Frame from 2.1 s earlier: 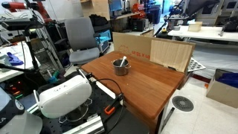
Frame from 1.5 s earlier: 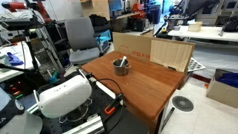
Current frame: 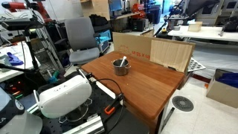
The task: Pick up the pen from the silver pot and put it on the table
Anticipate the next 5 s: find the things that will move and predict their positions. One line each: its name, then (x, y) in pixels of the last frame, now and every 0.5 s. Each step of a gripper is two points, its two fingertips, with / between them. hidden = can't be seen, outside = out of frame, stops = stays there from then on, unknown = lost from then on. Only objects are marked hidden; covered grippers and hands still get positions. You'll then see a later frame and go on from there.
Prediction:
gripper: outside outside outside outside outside (121, 4)/(102, 5) (126, 23)/(109, 22) (128, 31)/(113, 30) (128, 41)/(115, 39) (131, 48)/(119, 46) (131, 55)/(119, 52)

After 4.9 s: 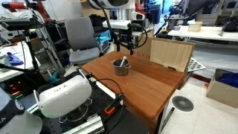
white marker pen with black cap: (122, 65) (122, 65) (122, 65) (122, 65) (122, 62) (124, 57) (130, 55) (135, 53) (141, 55) (144, 63) (144, 71)
gripper: (131, 55)/(119, 52) (131, 58)/(120, 55) (131, 60)/(122, 58) (128, 59)/(125, 59) (128, 59)/(125, 58) (130, 49)/(128, 49) (137, 40)/(134, 40) (144, 40)/(140, 39) (150, 48)/(147, 47) (152, 59)/(149, 58) (152, 66)/(149, 65)

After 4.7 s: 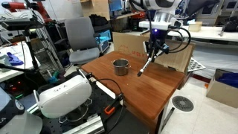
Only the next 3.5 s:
white marker pen with black cap: (144, 67) (144, 74) (147, 77) stops
gripper: (153, 62)/(149, 61) (152, 70)/(149, 69) (155, 70)/(151, 69) (160, 70)/(149, 66) (162, 67)/(148, 63) (164, 54)/(150, 51) (162, 43)/(146, 41) (160, 43)/(145, 42)

